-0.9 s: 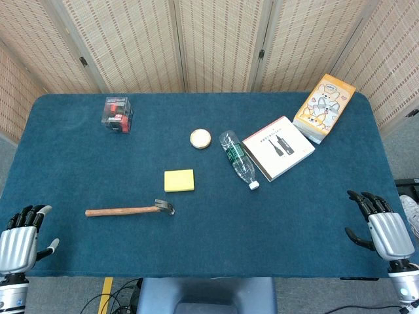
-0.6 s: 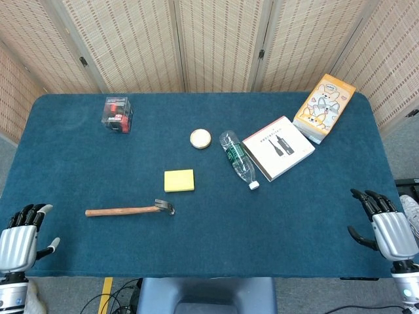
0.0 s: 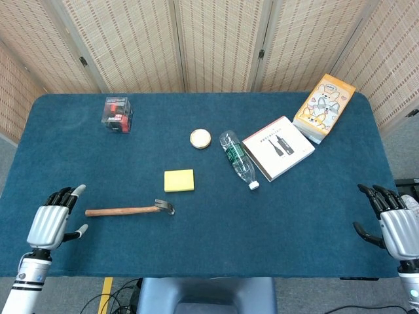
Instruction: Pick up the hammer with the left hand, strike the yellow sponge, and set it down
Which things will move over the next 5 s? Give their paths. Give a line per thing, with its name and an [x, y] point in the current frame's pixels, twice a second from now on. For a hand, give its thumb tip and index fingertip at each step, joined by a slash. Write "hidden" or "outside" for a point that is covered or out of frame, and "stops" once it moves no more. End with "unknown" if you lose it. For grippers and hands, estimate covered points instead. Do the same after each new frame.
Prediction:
wooden-handled claw hammer: [134, 210] [134, 210] [134, 210] [134, 210] [134, 210] [134, 210] [134, 210] [133, 210] [132, 209] [132, 201] [137, 192]
left robot hand: [86, 226]/[84, 186] [118, 226]/[126, 190] [128, 222]/[137, 195] [132, 220]/[140, 198] [134, 219]/[141, 201] [134, 218]/[142, 202] [135, 217]/[142, 203] [137, 215]/[142, 203] [137, 213]/[141, 203] [139, 207]/[143, 196] [145, 197]/[151, 187]
right robot hand: [355, 223]/[359, 185] [358, 225]/[362, 187] [359, 225]/[364, 187] [360, 225]/[365, 188] stops

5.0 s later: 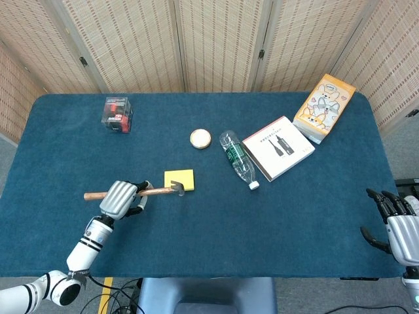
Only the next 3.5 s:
wooden-handled claw hammer: [137, 192] [146, 183] [146, 181] [144, 178] [145, 186] [140, 204] [140, 207] [140, 207]
left robot hand: [145, 197]/[151, 187] [154, 188]/[159, 178] [154, 184]/[158, 176] [152, 181]/[157, 173] [153, 189]/[159, 181] [149, 208]/[156, 200] [142, 219]/[149, 193] [107, 209]/[108, 176]

